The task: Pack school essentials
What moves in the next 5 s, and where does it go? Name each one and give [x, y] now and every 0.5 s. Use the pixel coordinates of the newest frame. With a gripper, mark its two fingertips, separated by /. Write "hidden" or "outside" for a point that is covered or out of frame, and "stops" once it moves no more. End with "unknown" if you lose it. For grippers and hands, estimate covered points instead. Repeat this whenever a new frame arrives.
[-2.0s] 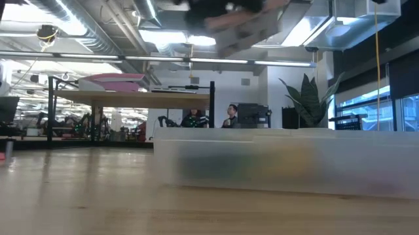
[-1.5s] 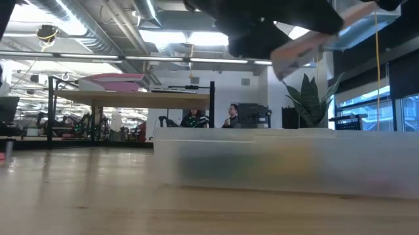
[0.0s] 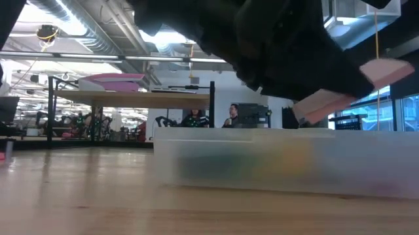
robot's left gripper: [333, 101]/[367, 93] [333, 114]/[370, 107] [330, 116]/[370, 110] [260, 70]/[280, 48] [124, 74]/[137, 60] [32, 80]/[61, 87] [26, 103]/outside [14, 122]/outside [35, 136]/outside [24, 144]/outside [21, 151]/outside

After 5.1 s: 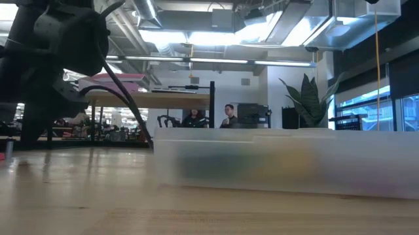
robot's left gripper: [19, 151]/outside [36, 143]/outside [24, 152]/outside [24, 154]/outside [17, 157]/outside [18, 157]/outside [14, 156]/outside [11, 157]/outside [13, 159]/outside [7, 160]/outside outside

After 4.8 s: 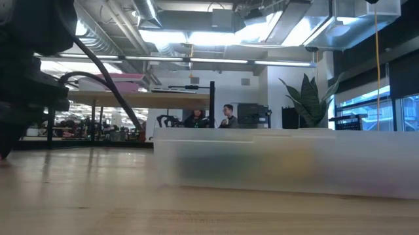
bright pink eraser: [1, 157] hidden hidden hidden [2, 157] [2, 157] [2, 157] [2, 157] [4, 154] [23, 133] [70, 94]
robot's left gripper: [1, 161]/outside outside outside [10, 154]/outside [14, 143]/outside outside outside outside outside [23, 135]/[6, 135] [93, 81]/[83, 77]

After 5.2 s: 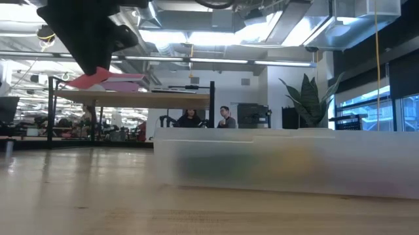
bright pink eraser: [89, 78] [92, 79] [92, 79] [94, 78] [99, 76] [133, 62] [175, 76] [182, 112] [183, 125] hidden hidden
translucent pencil box with teal lid: [301, 162] [301, 162] [301, 162] [289, 162] [257, 161] [240, 161] stops
robot's left gripper: [101, 80]/[92, 76] [103, 81]/[95, 77] [104, 80]/[96, 77] [103, 80]/[96, 77] [105, 80]/[97, 77] [140, 62]/[134, 57] [185, 72]/[180, 68] [188, 116]/[184, 116] [187, 126]/[184, 127] [185, 127]/[180, 127] [181, 126]/[174, 125]
robot's right gripper: outside outside/[389, 17] [418, 104]/[404, 111] [407, 143]/[393, 152] [344, 148]/[336, 157] [352, 106]/[342, 124] [336, 55]/[326, 76] [339, 50]/[327, 72] [348, 46]/[335, 69] [348, 46]/[335, 69] [359, 32]/[344, 58]

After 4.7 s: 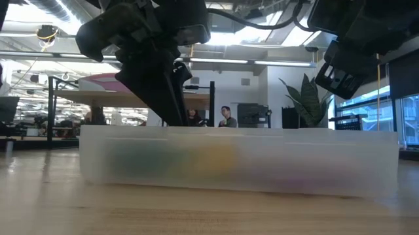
robot's left gripper: [184, 128]/[178, 128] [166, 110]/[158, 107] [149, 89]/[147, 85] [153, 90]/[153, 89] [135, 93]/[135, 93] [132, 117]/[132, 117] [151, 141]/[151, 141] [153, 154]/[153, 154] [108, 130]/[108, 130] [97, 126]/[98, 119] [131, 125]/[140, 115]
robot's right gripper: [348, 46]/[335, 69] [362, 2]/[346, 30] [359, 11]/[347, 35] [356, 6]/[344, 30] [316, 54]/[316, 55] [311, 113]/[311, 113] [314, 150]/[314, 150] [304, 151]/[304, 151] stops

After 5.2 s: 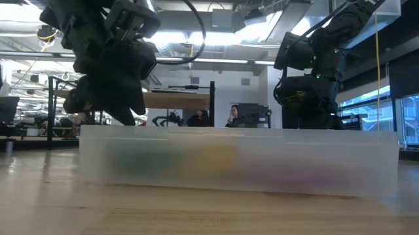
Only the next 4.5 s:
translucent pencil box with teal lid: [239, 161] [239, 161] [238, 161] [236, 161] [235, 161] [235, 161] [206, 168] [202, 168] [207, 169] [208, 164]
robot's left gripper: [133, 126]/[142, 116] [139, 95]/[146, 86] [132, 108]/[142, 102] [133, 131]/[144, 126] [133, 142]/[142, 138] [133, 142]/[143, 138] [139, 140]/[139, 140] [138, 140]/[138, 140] [141, 139]/[142, 139] [145, 139]/[146, 139]
robot's right gripper: [302, 150]/[302, 150] [301, 150]/[301, 150] [300, 150]/[300, 150] [297, 149]/[297, 149] [297, 148]/[297, 148] [297, 148]/[297, 148] [296, 148]/[296, 148] [299, 143]/[299, 144] [301, 158]/[301, 158] [292, 139]/[291, 139]

